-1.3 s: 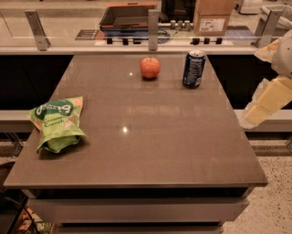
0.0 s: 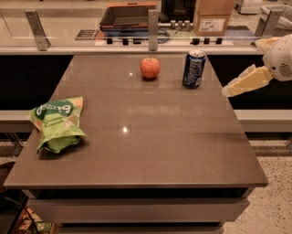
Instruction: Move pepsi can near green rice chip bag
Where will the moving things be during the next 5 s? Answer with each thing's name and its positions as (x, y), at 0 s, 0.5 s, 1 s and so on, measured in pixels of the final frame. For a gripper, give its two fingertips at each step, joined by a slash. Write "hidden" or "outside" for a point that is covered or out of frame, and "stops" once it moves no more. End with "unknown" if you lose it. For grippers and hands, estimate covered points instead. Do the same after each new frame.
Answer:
robot gripper: (224, 92)/(257, 43) (217, 87)/(251, 46) (214, 86)/(248, 48) (208, 80)/(243, 44) (200, 71)/(235, 39) (190, 69)/(223, 41) (185, 71)/(216, 46) (181, 72)/(210, 50) (179, 70)/(204, 53) (181, 66)/(195, 54) (180, 65)/(193, 55)

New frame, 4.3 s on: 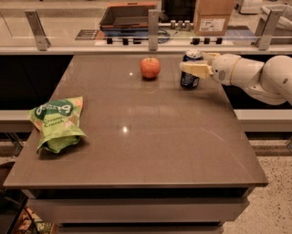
blue pepsi can: (192, 69) (190, 69) (188, 69) (187, 68) (181, 70) (172, 74) (156, 83) (139, 91) (128, 98) (118, 106) (113, 111)
robot gripper: (182, 66)/(195, 54) (181, 66)/(193, 55) (179, 65)/(191, 55) (177, 64)/(190, 53) (171, 67)/(184, 54) (161, 72)/(175, 57) (144, 81)/(158, 64) (126, 90)/(141, 71) (113, 97)/(129, 78) (104, 105)/(119, 85) (99, 111)/(114, 91)

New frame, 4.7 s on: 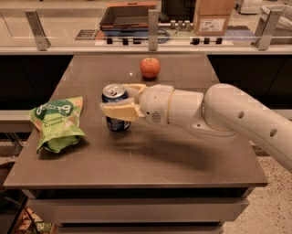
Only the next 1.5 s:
blue pepsi can: (116, 108) (112, 113) (110, 115) (109, 115)
robot gripper: (102, 107)/(117, 88) (98, 113)/(113, 93) (96, 115)/(111, 95) (95, 115)/(110, 95)

